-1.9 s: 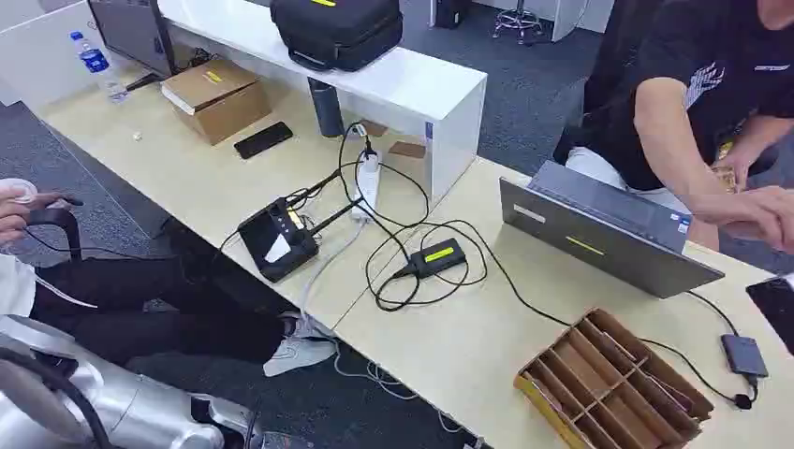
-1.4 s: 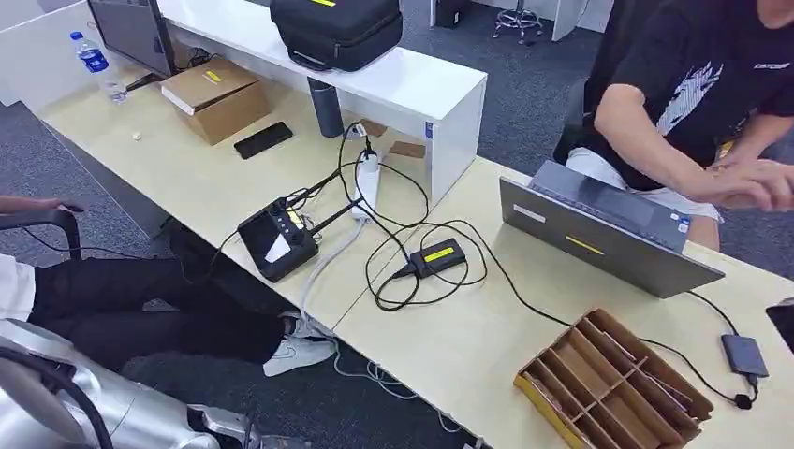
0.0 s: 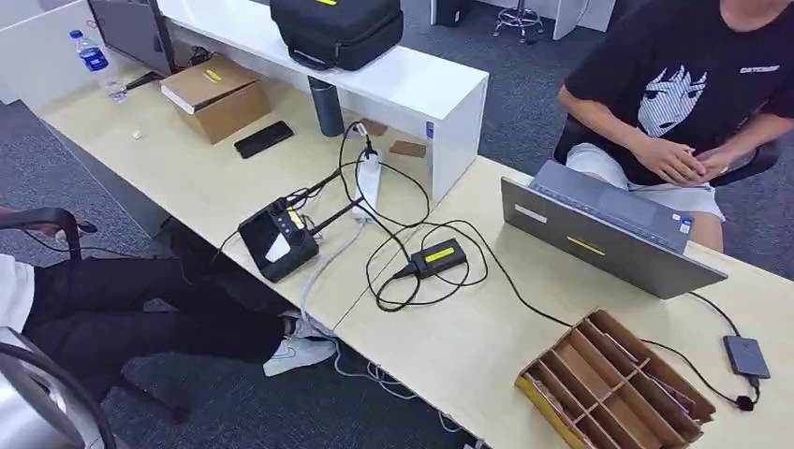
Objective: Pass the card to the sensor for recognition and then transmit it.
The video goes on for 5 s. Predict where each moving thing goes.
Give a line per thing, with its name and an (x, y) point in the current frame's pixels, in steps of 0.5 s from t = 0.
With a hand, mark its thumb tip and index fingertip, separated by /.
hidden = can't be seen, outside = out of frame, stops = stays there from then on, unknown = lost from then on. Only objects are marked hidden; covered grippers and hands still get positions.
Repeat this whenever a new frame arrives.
gold trading card: hidden hidden hidden hidden hidden hidden hidden (690, 221) (675, 228) (676, 223) (686, 174)
right robot hand: outside outside outside outside outside outside outside (687, 232)/(712, 211) (670, 242)/(696, 216) (670, 238)/(700, 210) (645, 249)/(718, 170)
left hand of person in black shirt: (695, 153)/(706, 172) (695, 153)/(707, 172) (696, 153)/(708, 172) (696, 153)/(708, 171) (696, 150)/(708, 170) (721, 170)/(735, 178) (724, 187)/(729, 191) (664, 193)/(646, 203) (647, 210)/(641, 229) (655, 203)/(646, 222) (667, 159)/(670, 168)
hand of person in white shirt: (60, 232)/(89, 227) (60, 233)/(89, 229) (61, 234)/(89, 230) (62, 236)/(89, 232) (62, 239)/(90, 236) (64, 241)/(92, 239) outside outside (37, 257)/(52, 263) stops

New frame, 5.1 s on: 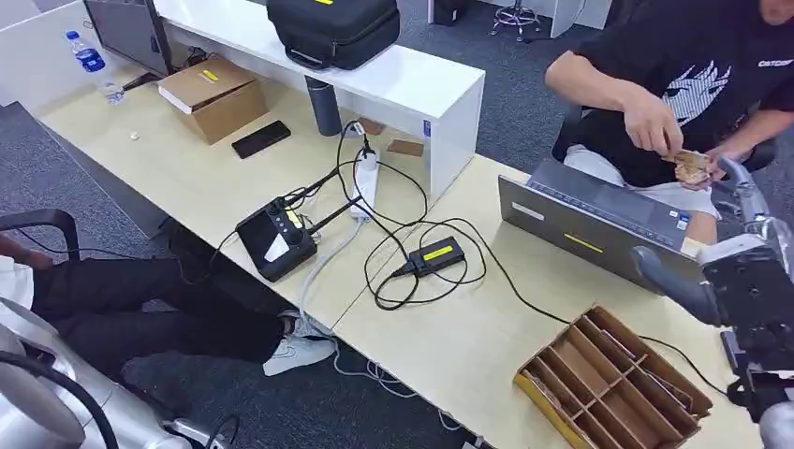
gold trading card: (689, 162) (672, 170) (667, 153) (643, 143) (618, 135) (620, 135) (623, 137) (625, 138) (625, 138) (625, 140) (630, 152)
gold trading card: hidden hidden hidden hidden hidden hidden hidden hidden (666, 378) hidden (695, 423)
right robot hand: (639, 252)/(722, 160) (643, 272)/(725, 170) (635, 291)/(711, 190) (664, 383)/(757, 320) (676, 399)/(760, 342) (672, 399)/(752, 336) (653, 399)/(726, 334) (637, 394)/(679, 349) (653, 386)/(662, 363) (699, 361)/(688, 349) (731, 321)/(728, 305)
left hand of person in black shirt: (670, 148)/(676, 155) (670, 159)/(677, 169) (669, 141)/(664, 162) (648, 135)/(634, 156) (625, 127)/(605, 143) (626, 127)/(607, 143) (629, 128)/(610, 143) (630, 129)/(612, 144) (630, 129)/(612, 145) (630, 131)/(613, 147) (637, 142)/(618, 159)
right hand of person in black shirt: (705, 158)/(686, 184) (685, 161)/(671, 185) (670, 158)/(653, 175) (639, 154)/(627, 167) (613, 143)/(600, 153) (615, 144)/(601, 153) (617, 145)/(604, 155) (618, 145)/(605, 155) (618, 145)/(605, 156) (619, 147)/(605, 158) (625, 153)/(610, 168)

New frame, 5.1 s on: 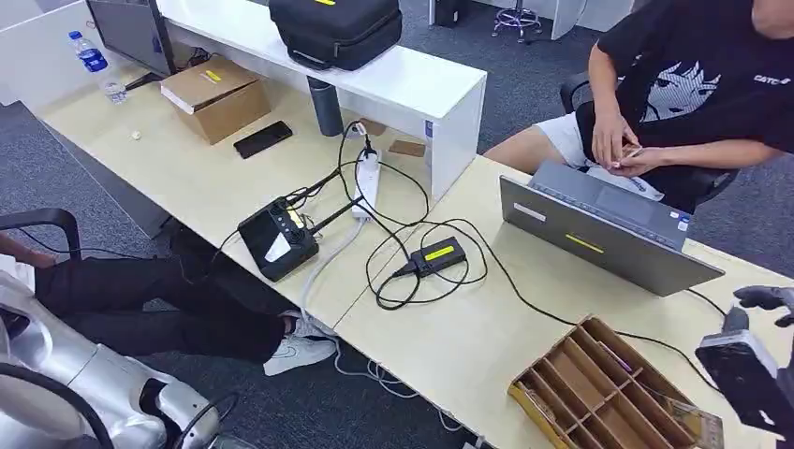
cardboard divider box: (607, 397) (607, 397) (607, 397) (607, 397) (609, 400) (614, 407) (615, 408) (617, 409) (618, 411) (622, 409) (625, 408)
gold trading card: (631, 155) (630, 151) (655, 160) (690, 188) (704, 198) (715, 191) hidden hidden hidden hidden hidden
gold trading card: (695, 423) (695, 423) hidden hidden (699, 425) (710, 432) hidden hidden hidden hidden hidden
right robot hand: (737, 313)/(736, 295) (665, 344)/(734, 258) (612, 367)/(662, 284) (580, 374)/(626, 302) (579, 368)/(617, 314) (598, 358)/(609, 331) (612, 348)/(620, 327) (625, 338)/(630, 322) (639, 327)/(640, 318) (624, 333)/(664, 283) (612, 340)/(682, 258)
left hand of person in black shirt: (639, 145)/(619, 161) (638, 143)/(622, 159) (678, 160)/(680, 173) (732, 195)/(759, 201) outside (772, 128)/(789, 127) (756, 217)/(772, 226) (741, 307)/(755, 325) (726, 397)/(738, 424) (738, 402)/(750, 430) (744, 407)/(755, 435)
right hand of person in black shirt: (627, 154)/(612, 170) (627, 153)/(609, 169) (656, 157)/(639, 174) (695, 179)/(682, 196) (705, 187)/(696, 205) (712, 175)/(698, 200) outside outside outside outside outside

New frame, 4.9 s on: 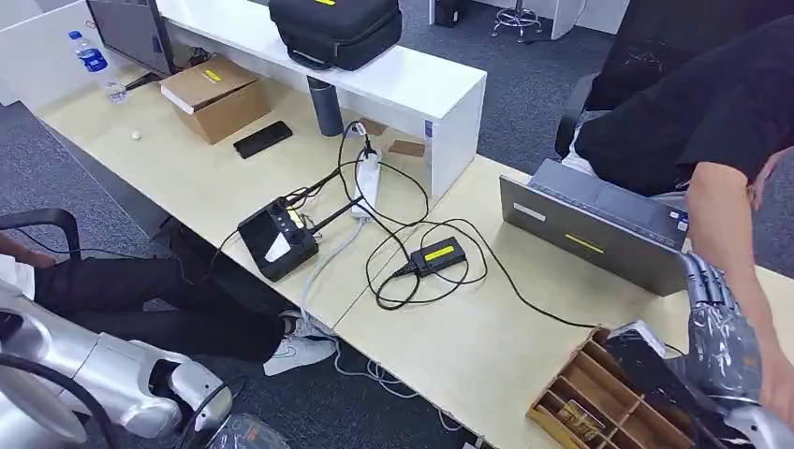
gold trading card: hidden hidden (625, 363) (625, 363) (625, 363) (625, 363) (624, 360) (623, 355) (671, 309) (731, 254) (757, 216)
right robot hand: (613, 337)/(684, 256) (612, 355)/(681, 271) (620, 383)/(688, 298) (617, 393)/(684, 317) (610, 389)/(680, 317) (608, 384)/(661, 324) (614, 374)/(643, 334) (624, 361)/(630, 340) (672, 318)/(678, 298) (729, 266)/(741, 244) (763, 245)/(786, 214)
left hand of person in black shirt: (748, 406)/(759, 434) (720, 404)/(728, 431) (684, 378)/(685, 399) (727, 372)/(744, 407) outside (763, 162)/(785, 154) (745, 227)/(763, 236) (716, 333)/(727, 372) (722, 308)/(728, 344) (738, 249)/(739, 274) (747, 205)/(745, 223)

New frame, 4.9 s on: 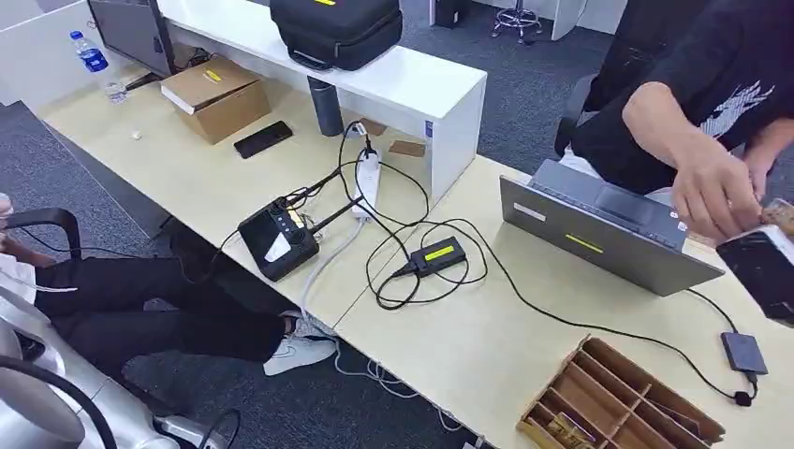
cardboard divider box: (620, 416) (620, 416) (620, 416) (620, 416) (633, 401) (645, 386) stops
gold trading card: hidden (720, 195) (733, 175) hidden hidden (729, 216) (726, 210) (708, 198) (711, 206) (713, 213) (716, 221)
gold trading card: (767, 222) (718, 192) (733, 175) hidden hidden (729, 216) (726, 210) (708, 198) hidden hidden hidden
right robot hand: (767, 237)/(784, 215) (747, 277)/(792, 213) outside outside outside outside outside outside outside outside outside
left hand of person in black shirt: (752, 211)/(751, 231) (727, 182)/(722, 192) (784, 275)/(790, 299) (671, 362)/(665, 392) (620, 371)/(610, 383) (568, 380)/(555, 373) (775, 205)/(792, 201) (715, 186)/(718, 193) (682, 231)/(686, 242) (648, 276)/(654, 290) (615, 321)/(622, 339)
right hand of person in black shirt: (749, 177)/(747, 198) (732, 181)/(707, 200) (731, 167)/(732, 187) outside outside (726, 197)/(715, 224) (727, 196)/(712, 218) (718, 186)/(702, 203) (718, 193)/(704, 212) (717, 199)/(705, 220) (716, 206)/(707, 228)
hand of person in white shirt: (37, 258)/(55, 263) (40, 257)/(57, 262) (40, 256)/(58, 260) (41, 254)/(60, 259) (48, 245)/(72, 244) (56, 236)/(84, 229) (45, 242)/(65, 246) (57, 241)/(82, 236) stops

